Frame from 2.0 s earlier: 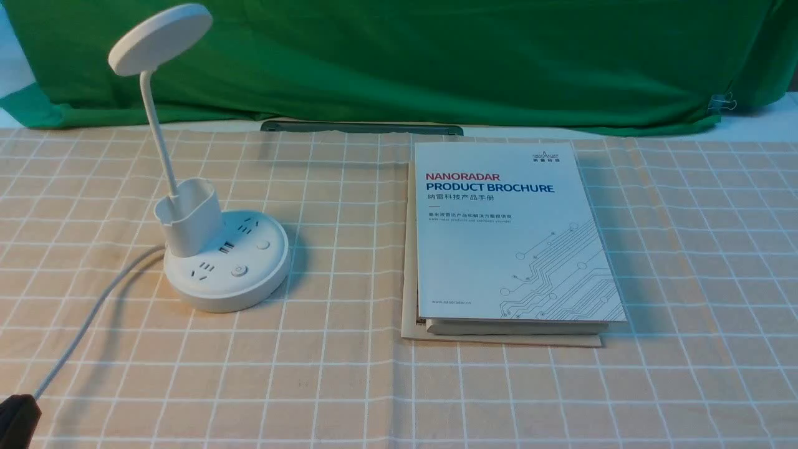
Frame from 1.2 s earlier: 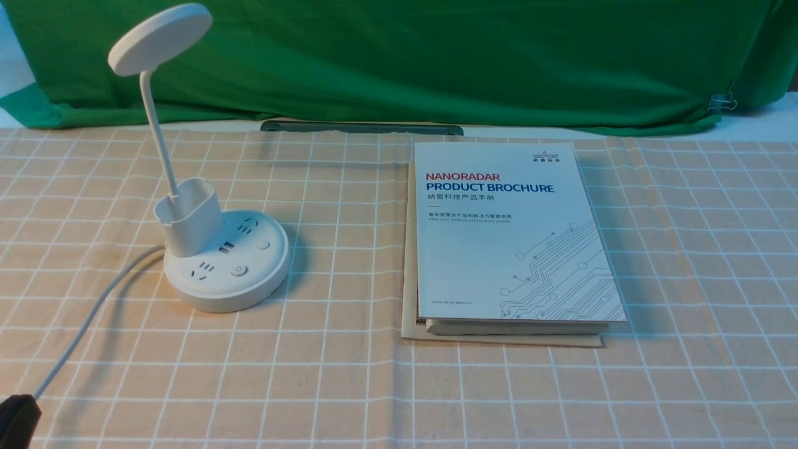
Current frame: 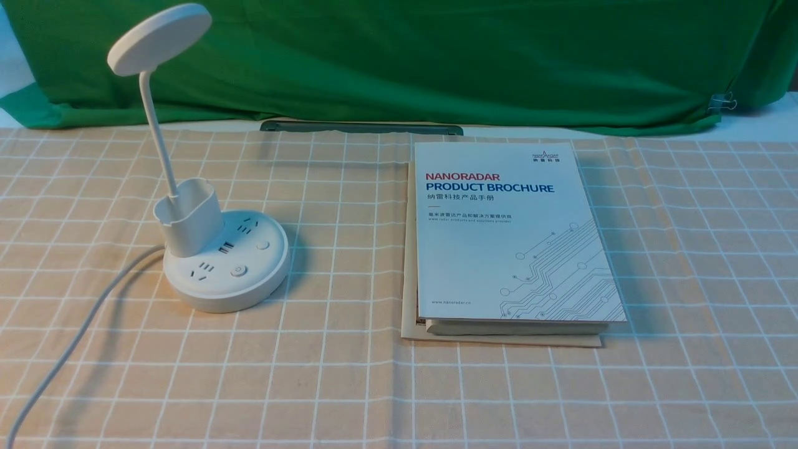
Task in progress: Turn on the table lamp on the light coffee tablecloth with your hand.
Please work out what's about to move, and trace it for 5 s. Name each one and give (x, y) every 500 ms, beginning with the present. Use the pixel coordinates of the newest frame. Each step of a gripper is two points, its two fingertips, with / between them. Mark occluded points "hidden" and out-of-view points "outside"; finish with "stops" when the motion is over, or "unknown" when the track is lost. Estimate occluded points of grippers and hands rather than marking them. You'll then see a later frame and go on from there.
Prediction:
robot's left gripper: outside outside (135, 340)/(138, 340) (171, 365)/(173, 364) (246, 373)/(248, 373) (301, 342)/(304, 342) (311, 256)/(313, 256) (302, 237)/(304, 237) (292, 226)/(294, 226) (283, 237)/(285, 237) (286, 239)/(288, 239)

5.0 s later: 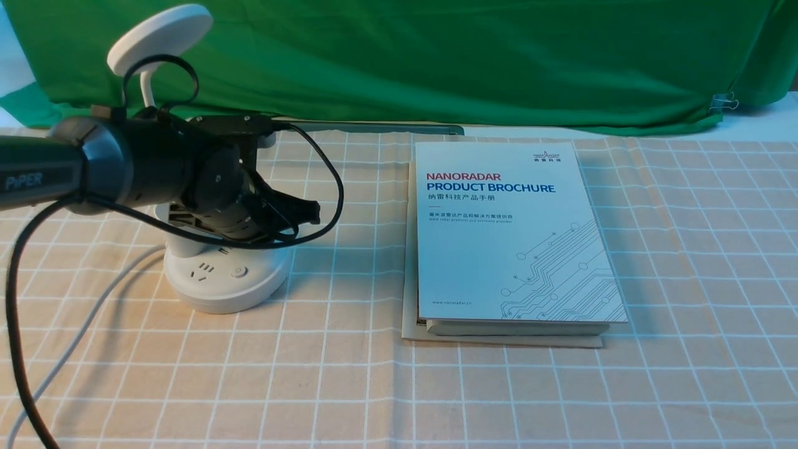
robot's left gripper: (286, 239)/(288, 239) (276, 232)/(278, 232) (281, 245)/(283, 246) (317, 239)/(319, 239) (283, 227)/(285, 227) (137, 213)/(139, 215) outside (29, 404)/(32, 404) stops

